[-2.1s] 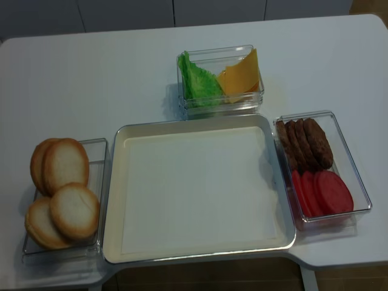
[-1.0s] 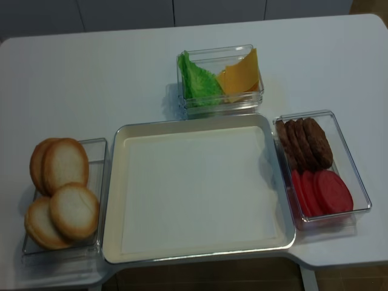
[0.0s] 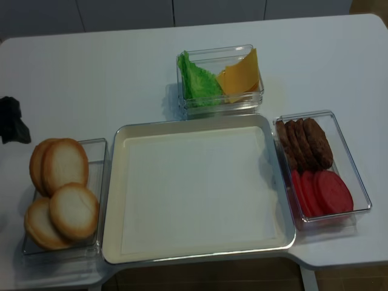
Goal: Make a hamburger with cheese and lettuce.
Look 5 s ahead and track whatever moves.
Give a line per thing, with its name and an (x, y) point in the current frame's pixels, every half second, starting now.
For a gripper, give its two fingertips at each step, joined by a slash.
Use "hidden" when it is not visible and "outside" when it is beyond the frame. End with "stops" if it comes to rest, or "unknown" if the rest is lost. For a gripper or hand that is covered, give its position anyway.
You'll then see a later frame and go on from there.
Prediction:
toasted bun half: (50, 167) (52, 167) (55, 166) (57, 165) (56, 165) (56, 166) (55, 165) (50, 155) (34, 118) (73, 106) (151, 125)
black robot gripper: (30, 142)/(0, 155) (43, 150)/(15, 162) (47, 156)/(28, 164) (49, 161)/(38, 165) (48, 161)/(39, 165) (47, 162)/(41, 164) (45, 160)/(41, 163) (37, 149)/(33, 152) (17, 115)/(13, 118) (52, 103)/(48, 106) (131, 120)/(127, 122)

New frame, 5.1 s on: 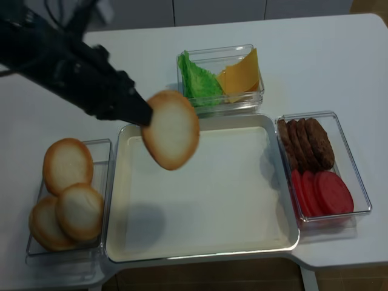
toasted bun half: (170, 130) (209, 183) (210, 182) (207, 180) (205, 182) stops
black robot gripper: (150, 124)/(145, 126) (193, 174)/(189, 176) (195, 175)/(191, 178) (192, 173)/(187, 175) (195, 170)/(183, 173) (200, 162)/(179, 164) (164, 149)/(138, 148) (99, 133)/(66, 128) (47, 149)/(17, 145) outside outside

